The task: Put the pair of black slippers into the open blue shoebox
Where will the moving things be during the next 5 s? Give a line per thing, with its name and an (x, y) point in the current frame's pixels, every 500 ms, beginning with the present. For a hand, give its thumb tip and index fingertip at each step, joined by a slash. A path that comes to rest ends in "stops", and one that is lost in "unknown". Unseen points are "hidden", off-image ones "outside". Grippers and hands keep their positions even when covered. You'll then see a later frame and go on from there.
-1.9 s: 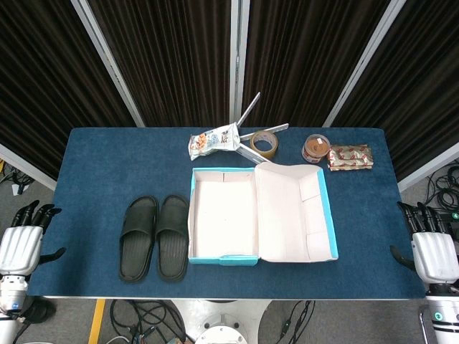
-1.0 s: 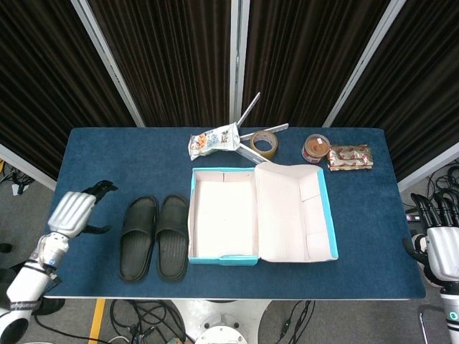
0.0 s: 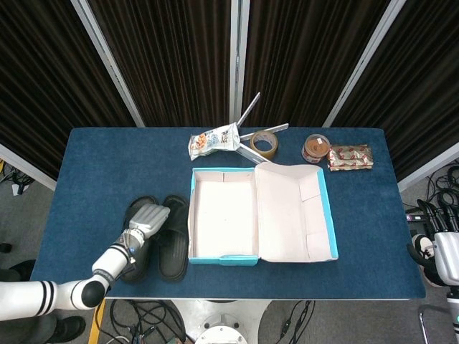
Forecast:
black slipper: (173, 237) (173, 238) (165, 245) (158, 229) (188, 211) (219, 204) (234, 200) (239, 207) (241, 215) (238, 218) (243, 216)
left robot hand: (168, 234)/(180, 207) (171, 233)/(182, 212) (164, 234)/(173, 213) (159, 220)/(162, 194) (184, 203)/(189, 177) (213, 197)/(220, 171) (229, 197)/(234, 170) (233, 205)/(238, 178) (236, 211)/(241, 187) (234, 215)/(239, 191) (239, 215)/(242, 170)
right robot hand: (408, 244)/(418, 201) (410, 246)/(421, 201) (409, 243)/(420, 198) (410, 242)/(420, 197) (414, 241)/(423, 194) (417, 240)/(426, 193) (420, 241)/(429, 194) stops

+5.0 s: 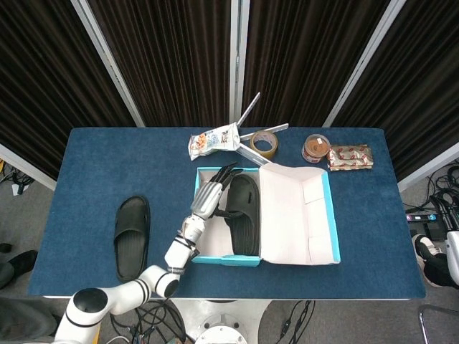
black slipper: (132, 238) (132, 238) (132, 238) (132, 238) (131, 241) (125, 237) (140, 205) (187, 197) (211, 195) (215, 206) (215, 214)
left robot hand: (239, 215)/(242, 170) (225, 219)/(235, 173) (162, 226)/(172, 187) (134, 230)/(143, 201) (129, 231)/(138, 207) (125, 226)/(133, 203) (135, 198)/(141, 174) (178, 190)/(183, 167) (200, 193)/(207, 167) (205, 204)/(211, 180) (206, 211)/(210, 188)
right robot hand: (420, 243)/(430, 196) (420, 243)/(430, 196) (414, 242)/(423, 196) (412, 242)/(420, 196) (412, 242)/(420, 196) (413, 242)/(422, 196) (415, 243)/(424, 196) stops

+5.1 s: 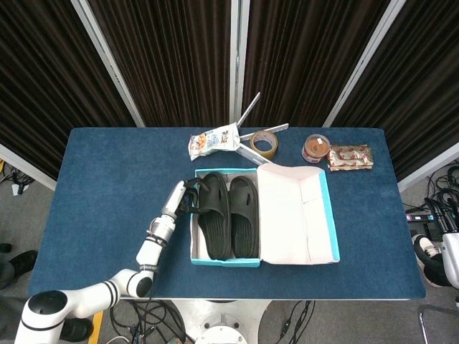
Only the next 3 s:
left robot hand: (207, 211)/(209, 189) (211, 216)/(212, 180) (213, 219)/(217, 182) (213, 223)/(224, 197) (211, 226)/(225, 209) (197, 214)/(208, 193) (105, 216)/(105, 191)
right robot hand: (416, 244)/(425, 199) (417, 245)/(427, 200) (417, 246)/(428, 200) (417, 246)/(428, 201) (417, 247)/(428, 201) (419, 248)/(430, 203) (407, 247)/(418, 201)

